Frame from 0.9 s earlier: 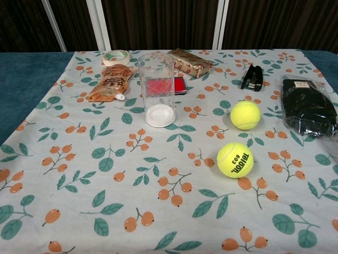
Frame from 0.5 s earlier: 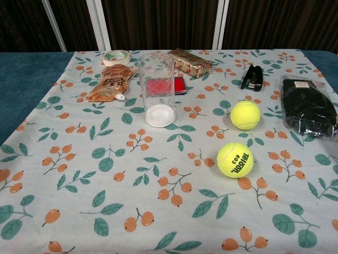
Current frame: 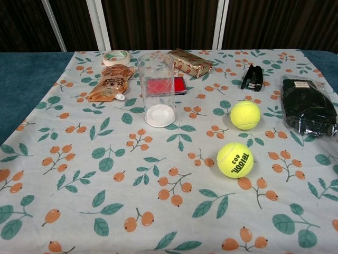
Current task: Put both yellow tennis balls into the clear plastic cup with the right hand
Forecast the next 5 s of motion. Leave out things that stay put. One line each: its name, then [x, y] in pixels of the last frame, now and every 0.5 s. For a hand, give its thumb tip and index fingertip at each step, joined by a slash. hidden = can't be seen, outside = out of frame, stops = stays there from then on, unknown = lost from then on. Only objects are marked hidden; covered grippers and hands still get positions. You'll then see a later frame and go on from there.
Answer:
yellow tennis ball: [245, 115] [245, 115] [245, 115] [245, 115] [245, 113] [245, 106] [245, 47] [203, 19] [170, 30] [163, 75] [158, 106]
right robot hand: outside outside [281, 120]/[261, 72] [243, 128]/[228, 85] [241, 134]/[230, 97] [236, 121]/[231, 98] [233, 62]/[230, 39] [190, 34]/[191, 8] [156, 46]/[157, 16] [146, 61]/[140, 35] [172, 54]/[166, 19]

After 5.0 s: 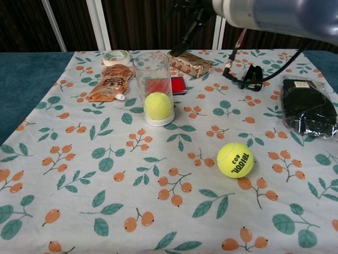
yellow tennis ball with black lettering: [235, 160] [235, 160] [235, 160] [235, 160] [235, 160] [236, 150] [237, 82] [217, 26] [178, 27] [161, 52] [157, 74]
right robot hand: [172, 54]/[166, 19] [233, 104]/[219, 60] [264, 152]/[244, 102] [250, 182]/[229, 132] [238, 182]/[223, 142] [234, 167]/[223, 138] [233, 99]/[226, 68] [212, 41]/[209, 12] [172, 41]/[171, 12] [154, 54]/[152, 25] [160, 54]/[156, 19]

